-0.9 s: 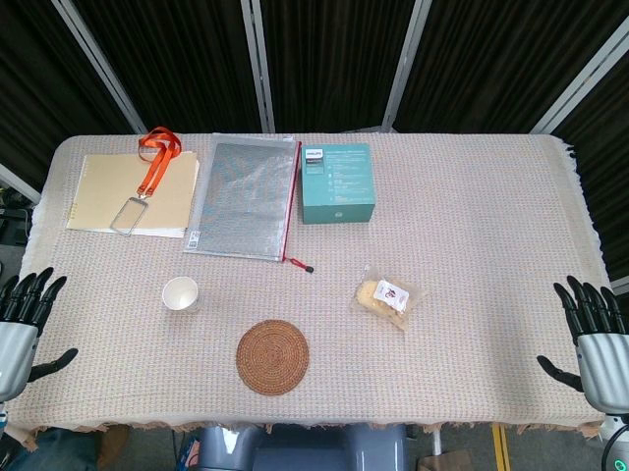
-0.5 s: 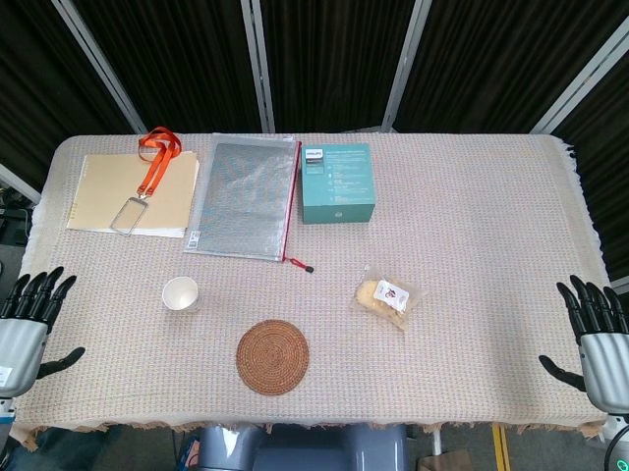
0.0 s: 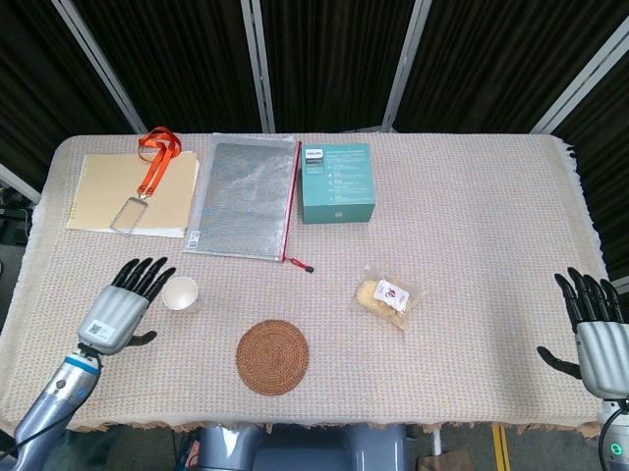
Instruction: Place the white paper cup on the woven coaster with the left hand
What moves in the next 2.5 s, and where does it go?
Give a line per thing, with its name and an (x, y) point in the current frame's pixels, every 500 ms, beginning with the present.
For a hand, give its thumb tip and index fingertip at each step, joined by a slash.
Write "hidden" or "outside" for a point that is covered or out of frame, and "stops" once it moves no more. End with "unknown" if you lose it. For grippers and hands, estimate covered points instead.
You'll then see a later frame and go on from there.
white paper cup: (181, 294) (181, 294) (182, 298) (209, 308) (251, 340) (270, 353)
left robot hand: (155, 334)/(175, 269) (175, 321)/(196, 265) (182, 315)/(196, 273) (211, 324)/(224, 283) (250, 357)/(267, 319) (265, 372)/(286, 334)
right robot hand: (539, 348)/(556, 275) (542, 346)/(561, 272) (546, 343)/(566, 270) (547, 342)/(568, 269) (550, 340)/(573, 267) (552, 339)/(577, 266)

